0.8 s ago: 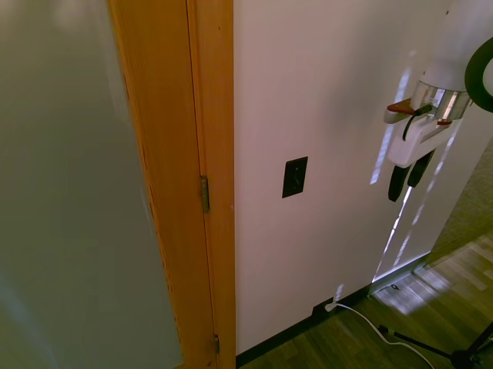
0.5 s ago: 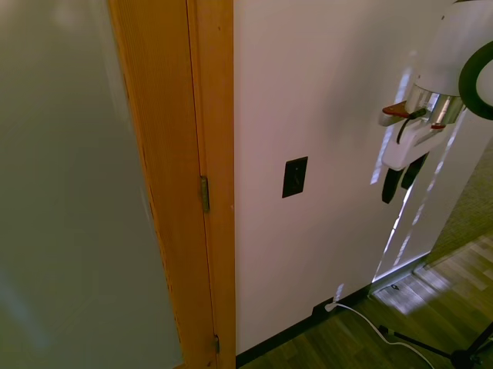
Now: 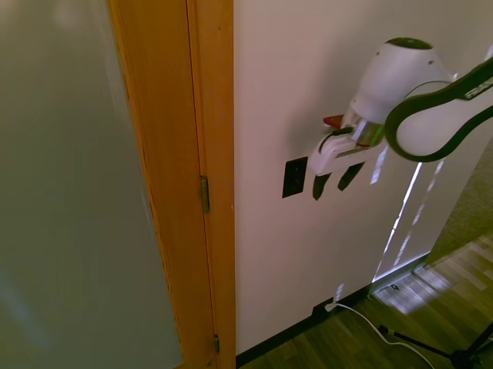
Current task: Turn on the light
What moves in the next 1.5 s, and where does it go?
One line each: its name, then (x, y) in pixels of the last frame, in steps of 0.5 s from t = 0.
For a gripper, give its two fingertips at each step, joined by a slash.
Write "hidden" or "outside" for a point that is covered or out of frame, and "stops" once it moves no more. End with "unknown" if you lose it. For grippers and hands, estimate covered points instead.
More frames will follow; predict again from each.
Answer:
white robot gripper with black fingers: (316, 200)/(340, 190) (288, 198)/(315, 190) (287, 196)/(307, 190) (287, 194)/(298, 190)

